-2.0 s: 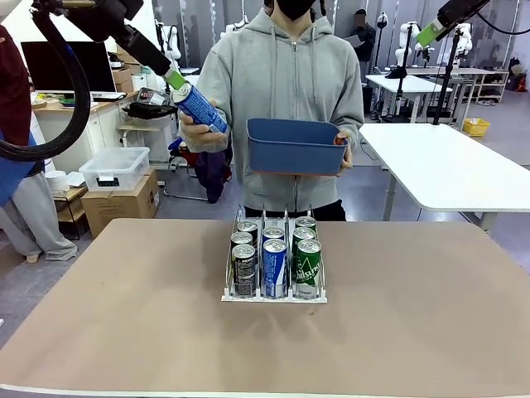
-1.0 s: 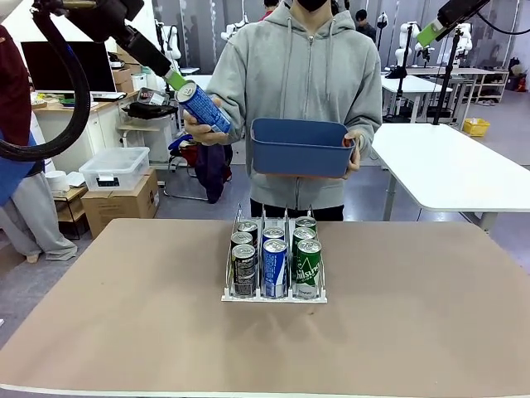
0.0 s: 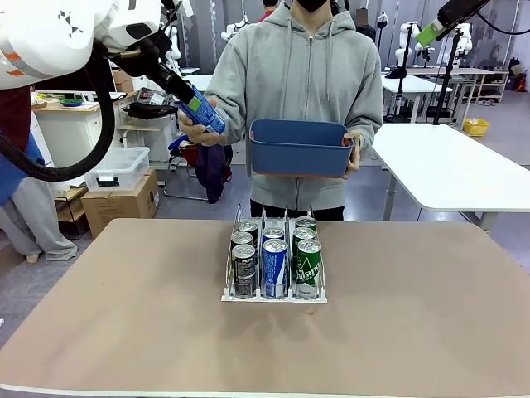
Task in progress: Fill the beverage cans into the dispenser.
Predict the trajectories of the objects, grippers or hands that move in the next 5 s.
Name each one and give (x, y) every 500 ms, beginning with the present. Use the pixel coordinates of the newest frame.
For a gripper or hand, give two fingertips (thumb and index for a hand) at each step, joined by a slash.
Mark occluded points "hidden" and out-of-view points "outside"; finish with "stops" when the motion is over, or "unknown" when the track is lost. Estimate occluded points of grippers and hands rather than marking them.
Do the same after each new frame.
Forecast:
blue beverage can: (200, 111) (196, 111) (195, 111) (191, 110) (188, 112) (187, 113) (186, 113) (187, 115) (187, 117) (195, 136) (206, 169)
hand on the left: (212, 101)/(191, 123) (209, 99)/(189, 122) (207, 98)/(187, 122) (203, 98)/(184, 122) (199, 100)/(182, 124) (198, 100)/(181, 125) (197, 100)/(181, 125) (202, 106)/(183, 155) (231, 123)/(230, 163) (250, 130)/(254, 163) (256, 130)/(256, 163)
hand on the right: (344, 136)/(349, 167) (342, 136)/(347, 167) (341, 136)/(345, 167) (342, 136)/(346, 167) (343, 136)/(346, 167) (342, 135)/(346, 166) (339, 134)/(343, 165) (333, 132)/(339, 162) (338, 130)/(344, 160) (344, 132)/(349, 161) (347, 135)/(351, 163)
robot's left gripper: (197, 108)/(174, 89) (202, 109)/(178, 91) (201, 108)/(187, 97) (196, 108)/(181, 97) (194, 111)/(179, 101) (193, 110)/(177, 100) (193, 111)/(178, 101) (193, 112)/(178, 102) (193, 113)/(178, 102) (202, 129)/(185, 119) (216, 171)/(198, 161)

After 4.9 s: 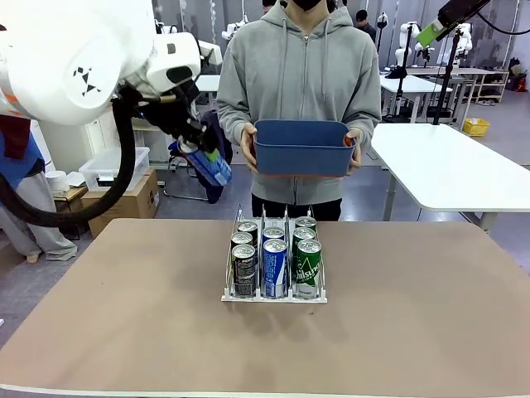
blue beverage can: (205, 161) (211, 201) (211, 201) (229, 217) (240, 246) (256, 270) (263, 277) (268, 278) (271, 276) (272, 269) (273, 265)
blue beverage can: (274, 269) (274, 269) (274, 269) (274, 269) (274, 269) (274, 269) (274, 269) (274, 269) (274, 267) (276, 262) (278, 256)
robot's left gripper: (215, 159)/(196, 150) (221, 198)/(204, 186) (221, 198)/(203, 186) (241, 215)/(219, 203) (253, 245)/(232, 228) (268, 272)/(248, 254) (276, 279)/(257, 262) (279, 283)/(260, 268) (281, 275)/(262, 261) (285, 268)/(265, 256) (281, 259)/(261, 249)

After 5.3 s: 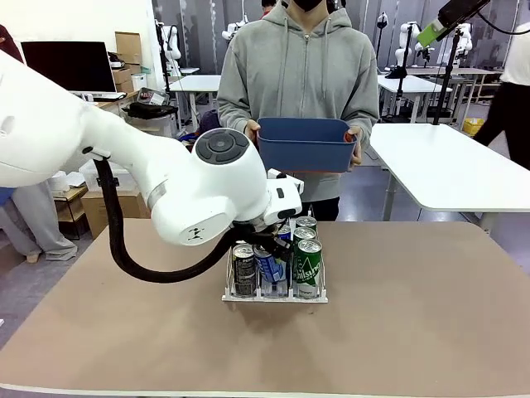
robot's left gripper: (279, 259)/(260, 248) (284, 269)/(265, 258) (285, 270)/(264, 258) (290, 268)/(259, 250) (287, 250)/(255, 231) (288, 248)/(255, 229) (288, 249)/(255, 230) (288, 249)/(255, 230) (288, 251)/(255, 230) (275, 217)/(251, 198) (193, 114)/(177, 102)

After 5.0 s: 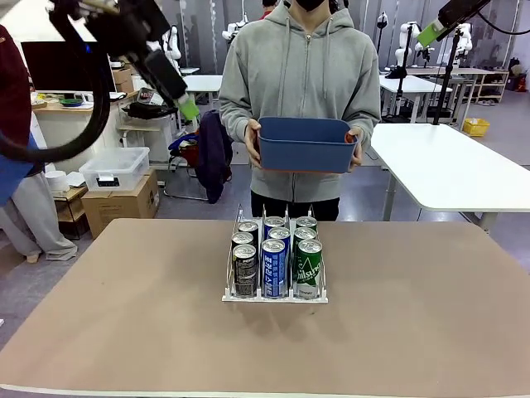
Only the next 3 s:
robot's left gripper: (193, 114)/(177, 102) (179, 62)/(159, 54) (181, 64)/(162, 56) (177, 34)/(156, 28) (182, 22)/(160, 15) stops

